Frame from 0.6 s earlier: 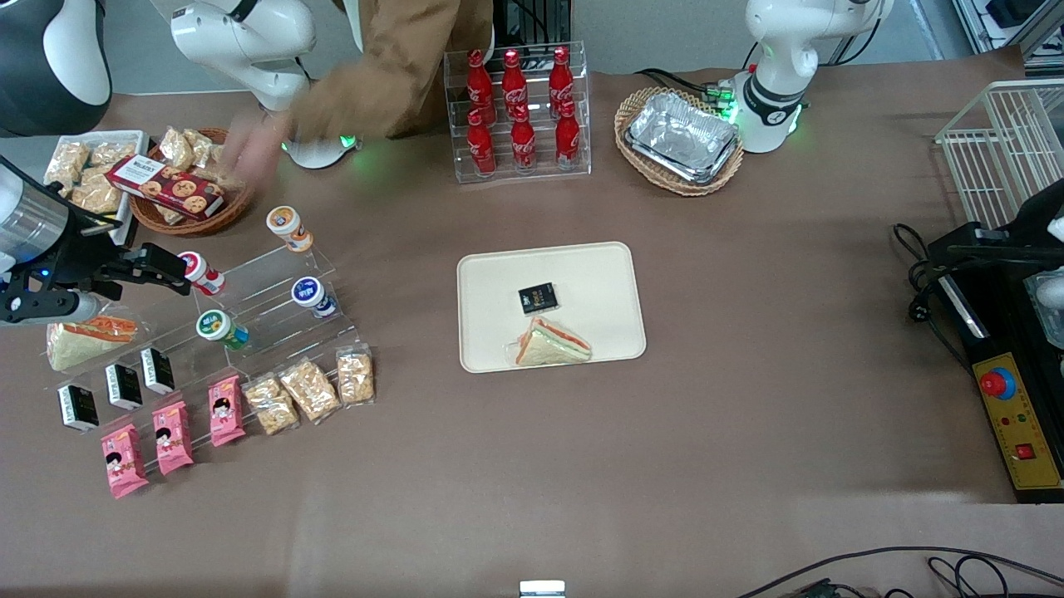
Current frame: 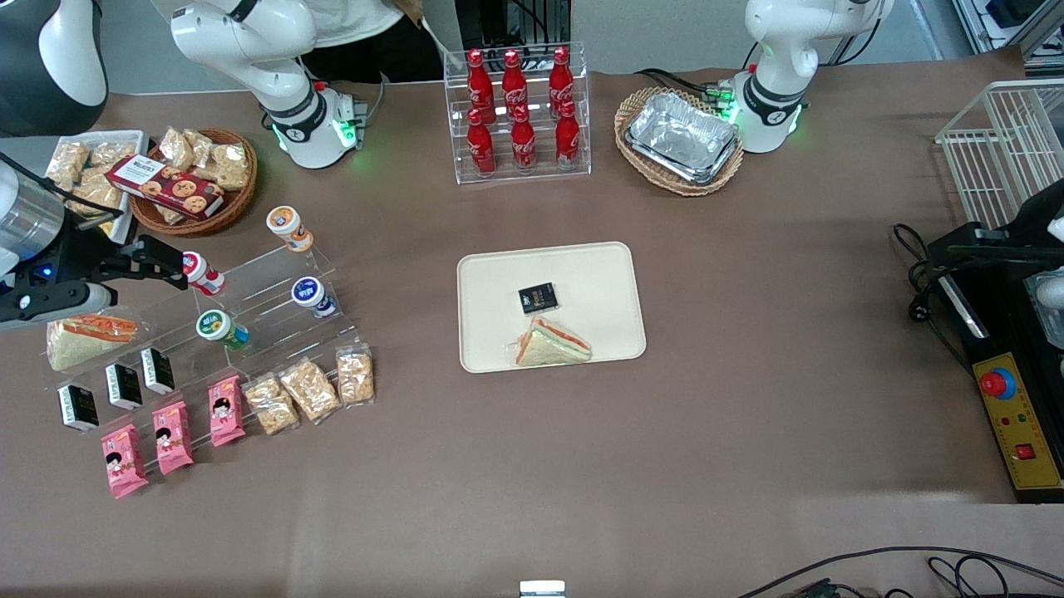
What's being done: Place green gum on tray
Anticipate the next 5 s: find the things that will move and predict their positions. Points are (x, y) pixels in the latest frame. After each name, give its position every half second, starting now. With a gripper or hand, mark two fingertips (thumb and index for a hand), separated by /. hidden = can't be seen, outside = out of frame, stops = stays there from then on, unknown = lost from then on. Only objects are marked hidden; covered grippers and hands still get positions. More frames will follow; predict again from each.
green gum bottle: (221, 329) (221, 329) (221, 329) (221, 329) (221, 329) (221, 329) (221, 329) (216, 328) (195, 326) (168, 313) (157, 272)
human hand: outside outside (432, 43)/(426, 50) (443, 37)/(437, 45) (407, 20)/(401, 29) (362, 10)/(356, 18) (366, 17)/(359, 25) (359, 5)/(354, 13) outside outside outside
gripper: (120, 299)/(183, 284) (78, 304)/(141, 280) (106, 311)/(164, 287) (153, 322)/(205, 301) (176, 331)/(224, 313) (186, 340)/(233, 322) (195, 337)/(241, 319) (208, 333)/(238, 322) (203, 334)/(231, 323) (147, 319)/(179, 306) (114, 265)/(152, 252)

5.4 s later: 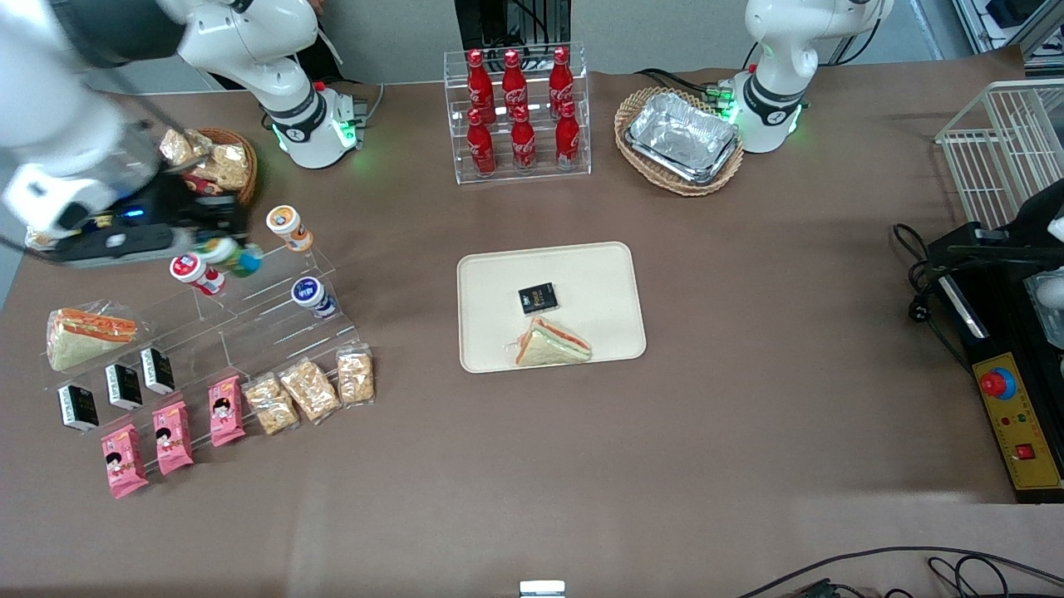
green gum bottle: (231, 256) (365, 227) (446, 253) (470, 263) (483, 269) (495, 275) stops
gripper: (211, 247)/(248, 242) (351, 213)/(385, 218) (440, 240)/(468, 249) (460, 263)/(485, 274) (473, 272)/(495, 282) (487, 267)/(509, 277) (482, 264)/(515, 280) (480, 263)/(515, 281) (485, 265)/(523, 283) (467, 249)/(517, 264) (393, 271)/(453, 275)

